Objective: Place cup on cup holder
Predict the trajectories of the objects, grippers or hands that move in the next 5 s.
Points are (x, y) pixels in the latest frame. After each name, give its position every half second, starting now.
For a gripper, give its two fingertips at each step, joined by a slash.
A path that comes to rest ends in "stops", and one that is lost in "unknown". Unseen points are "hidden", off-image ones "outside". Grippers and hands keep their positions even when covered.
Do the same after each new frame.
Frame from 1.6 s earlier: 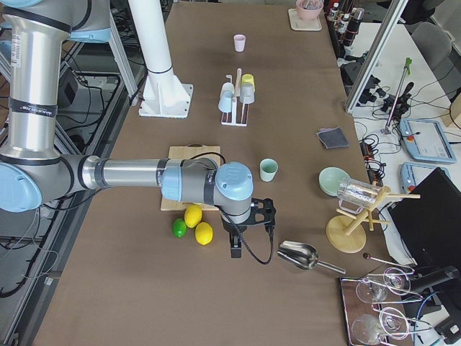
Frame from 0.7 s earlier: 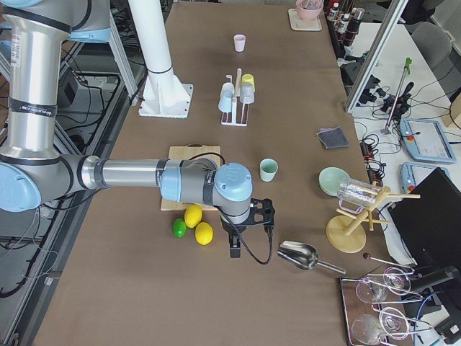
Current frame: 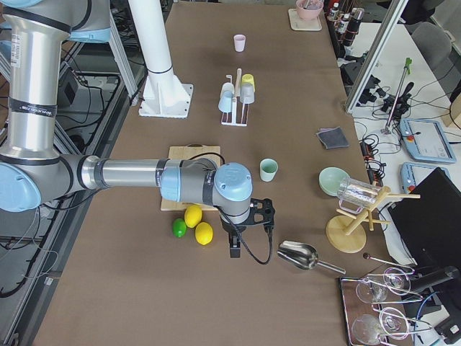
robot's left gripper: outside/(255, 2) outside/(258, 2) outside/(264, 5) (272, 3)/(267, 10) (271, 10)/(264, 18) (265, 20)/(257, 28) (261, 30)/(250, 38) (252, 39)/(240, 43) (246, 44)/(234, 45) (243, 45)/(231, 46) (242, 44)/(230, 45)
robot's right gripper: (236, 225)/(236, 252) (236, 225)/(236, 252) (237, 224)/(237, 252) (237, 223)/(239, 250) (237, 223)/(240, 249) (238, 221)/(240, 248) (240, 216)/(243, 242) (257, 192)/(265, 215) (270, 164)/(280, 182) (282, 153)/(292, 169) (286, 149)/(296, 164)

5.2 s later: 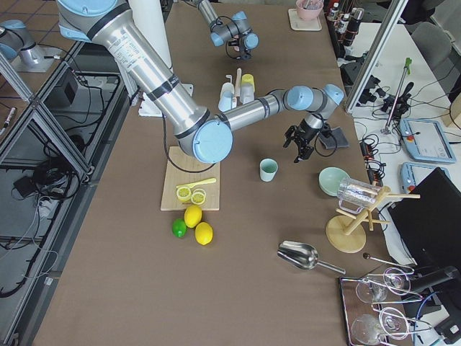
pink cup: (239, 43) (239, 43) (239, 43) (238, 42) (246, 35) (253, 29) (260, 24) (268, 18) (273, 14) (277, 14) (279, 16)
robot's left gripper: (242, 44)/(230, 45) (241, 43)/(229, 44) (241, 42)/(229, 44) (241, 42)/(230, 43) (244, 38)/(235, 39) (253, 28)/(244, 30) (264, 22)/(255, 25) (272, 18)/(262, 22) (277, 15)/(267, 19) (279, 14)/(270, 20) (282, 17)/(273, 24)
robot's right gripper: (285, 148)/(295, 162) (278, 154)/(289, 168) (275, 156)/(288, 168) (269, 157)/(282, 170) (266, 158)/(280, 170) (266, 159)/(280, 170) (264, 162)/(279, 172) (262, 163)/(278, 174) (261, 164)/(276, 175) (259, 164)/(274, 175) (256, 164)/(272, 175)

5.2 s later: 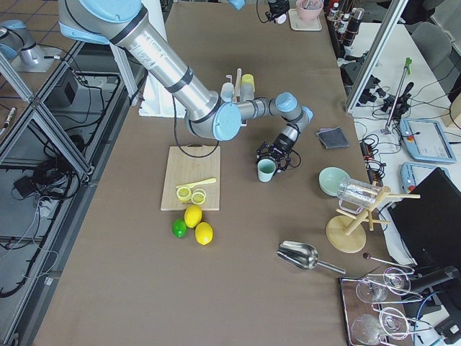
mint green cup: (266, 170) (266, 170) (266, 170) (266, 163) (272, 147) (279, 128) hidden hidden hidden hidden (278, 79)
pink cup: (280, 17) (282, 17) (284, 17) (283, 21) (277, 24) (271, 26) (259, 33) (246, 42) (233, 51) (226, 58) (224, 62)
robot's left gripper: (283, 18)/(274, 24) (285, 18)/(276, 24) (288, 18)/(279, 26) (288, 23)/(279, 31) (283, 29)/(274, 36) (279, 29)/(270, 36) (261, 33)/(250, 38) (241, 40)/(229, 42) (238, 56)/(226, 58) (231, 63)/(219, 65) (230, 69)/(218, 72)
robot's right gripper: (256, 164)/(272, 175) (257, 167)/(271, 177) (257, 168)/(270, 176) (256, 164)/(270, 171) (263, 144)/(277, 150) (272, 126)/(285, 133) (278, 111)/(291, 118) (279, 97)/(293, 103) (279, 90)/(292, 96) (276, 84)/(289, 90) (265, 79)/(278, 84)

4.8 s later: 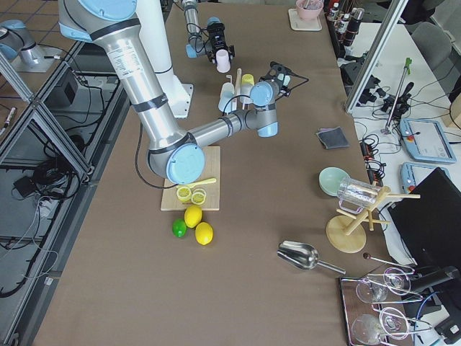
mint green cup: (284, 79) (272, 79) (260, 79) (249, 79) (247, 81) (244, 84) (243, 86) (243, 88) (243, 92) (243, 98) (242, 104)
pink cup: (223, 61) (225, 64) (227, 67) (228, 69) (228, 69) (229, 69) (228, 73) (227, 79) stops
robot's left gripper: (230, 66)/(217, 69) (232, 69)/(220, 72) (234, 70)/(222, 73) (235, 73)/(223, 77) (235, 73)/(223, 77) (236, 72)/(224, 76) (238, 70)/(222, 76) (239, 70)/(223, 75) (246, 55)/(230, 62) (259, 48)/(245, 57) (273, 50)/(261, 60)
robot's right gripper: (271, 80)/(283, 86) (261, 80)/(274, 84) (253, 80)/(266, 82) (243, 81)/(256, 83) (237, 84)/(250, 86) (236, 85)/(249, 88) (237, 85)/(250, 88) (237, 87)/(250, 89) (236, 90)/(248, 92) (232, 92)/(249, 95) (230, 101)/(248, 105)

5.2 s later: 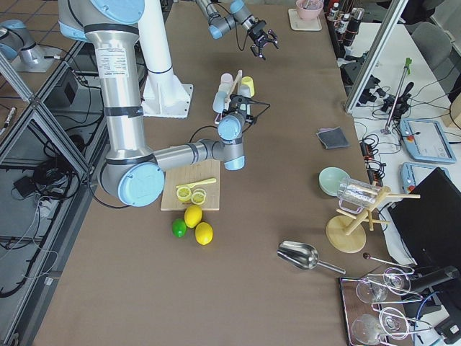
robot's left gripper: (276, 51)/(265, 61) (280, 49)/(269, 60) (279, 40)/(269, 51) (280, 33)/(271, 45) (276, 31)/(268, 42) (270, 23)/(265, 32) (262, 10)/(261, 17) outside/(259, 5) outside/(253, 3) outside outside
robot's right gripper: (233, 110)/(251, 114) (248, 135)/(265, 145) (261, 164)/(274, 180) (257, 197)/(262, 218) (246, 222)/(244, 246) (239, 235)/(234, 260) (243, 235)/(238, 261) stops

